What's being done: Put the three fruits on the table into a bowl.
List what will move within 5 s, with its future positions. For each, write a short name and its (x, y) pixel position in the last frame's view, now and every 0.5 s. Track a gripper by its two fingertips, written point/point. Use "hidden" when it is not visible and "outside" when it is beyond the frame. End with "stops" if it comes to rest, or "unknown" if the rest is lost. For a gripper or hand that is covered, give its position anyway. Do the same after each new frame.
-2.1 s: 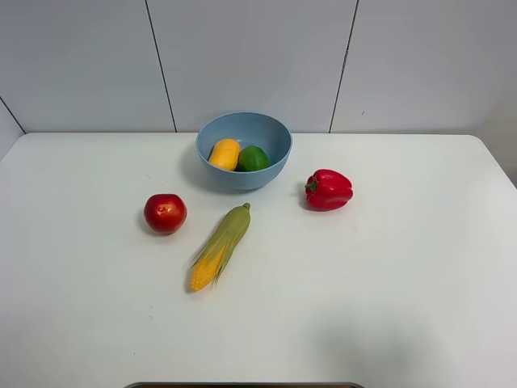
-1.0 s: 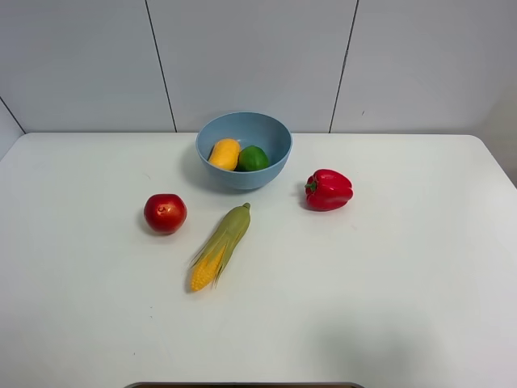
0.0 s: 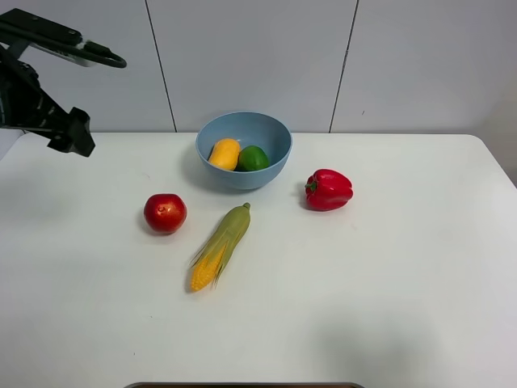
black robot gripper: (87, 153)/(71, 140) (129, 172)/(115, 158) (164, 191)/(150, 176) (172, 207)/(158, 191) (178, 216)/(162, 198) (182, 225)/(165, 204) (185, 226)/(167, 204) (185, 227)/(167, 204) stops

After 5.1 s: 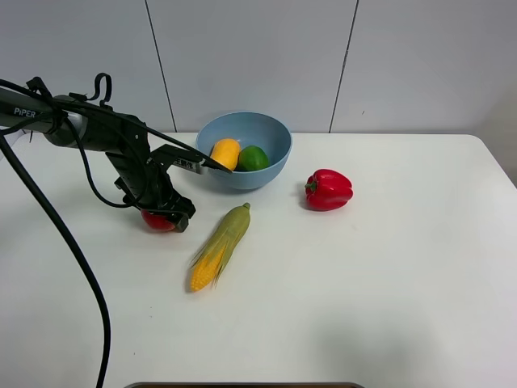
red apple: (162, 211) (161, 209) (160, 164) (158, 119) (156, 74) (189, 76) (215, 88) (224, 115) (228, 125) (232, 128) (247, 128)
black robot gripper: (183, 230)/(168, 203) (183, 228)/(168, 201) (184, 184)/(169, 158) (185, 140)/(170, 114) (186, 96)/(170, 70) (215, 96)/(201, 72) (238, 107)/(225, 85) (244, 132)/(232, 112) (247, 141)/(236, 121) (251, 145)/(239, 124) (255, 148)/(239, 129)

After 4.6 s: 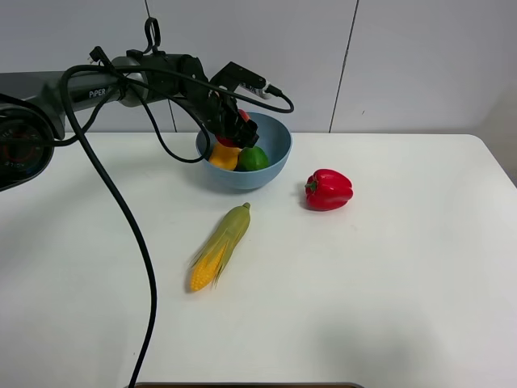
red apple: (233, 129) (250, 128) stops
black robot gripper: (252, 145)/(240, 124) (256, 148)/(238, 129) (254, 146)/(238, 129) (250, 131)/(234, 117) (223, 66)/(205, 56) (151, 17)/(129, 6) outside outside outside outside outside

